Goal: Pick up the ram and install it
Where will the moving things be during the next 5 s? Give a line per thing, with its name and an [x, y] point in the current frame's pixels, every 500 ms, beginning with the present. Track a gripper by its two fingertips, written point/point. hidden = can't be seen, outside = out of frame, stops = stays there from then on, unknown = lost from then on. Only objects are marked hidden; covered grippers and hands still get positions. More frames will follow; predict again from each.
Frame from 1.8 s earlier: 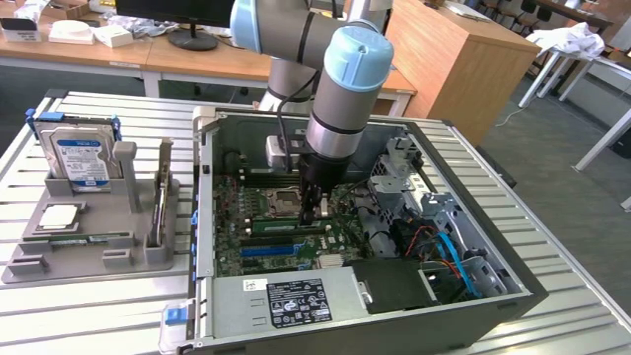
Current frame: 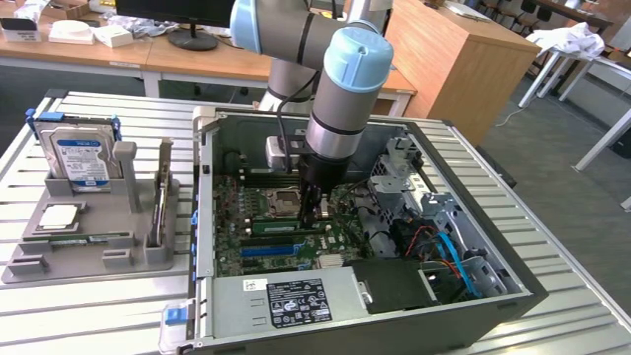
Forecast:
black robot gripper: [306, 228]/[305, 218] [306, 227]/[305, 218] [306, 227]/[305, 217] [306, 227]/[305, 217] [307, 223]/[306, 214] [308, 220]/[307, 211] [309, 216]/[308, 207] [311, 211]/[310, 202] [313, 205]/[311, 196] [315, 198]/[313, 190] [316, 194]/[315, 185]

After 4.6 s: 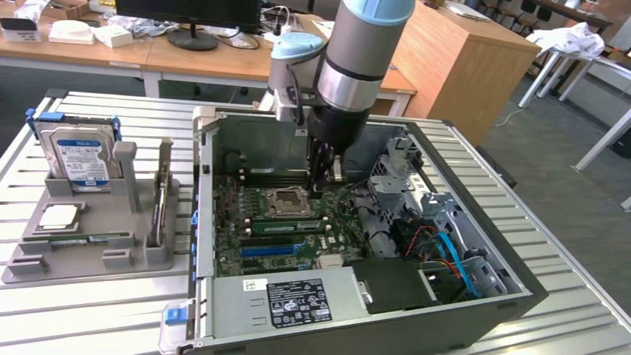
black robot gripper: [315, 197]/[314, 188] [317, 193]/[315, 184] [318, 188]/[316, 179] [319, 183]/[317, 175] [321, 179]/[319, 170] [322, 175]/[320, 166] [323, 172]/[321, 163] stops

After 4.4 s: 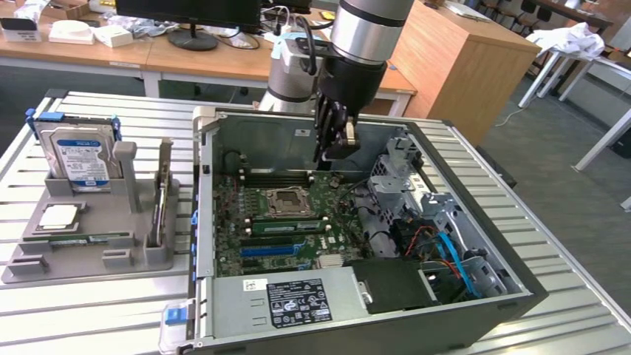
black robot gripper: [323, 170]/[321, 161] [326, 169]/[324, 160] [328, 169]/[326, 160] [331, 168]/[329, 159] [333, 168]/[331, 159] [337, 168]/[335, 159] [342, 168]/[339, 159] stops

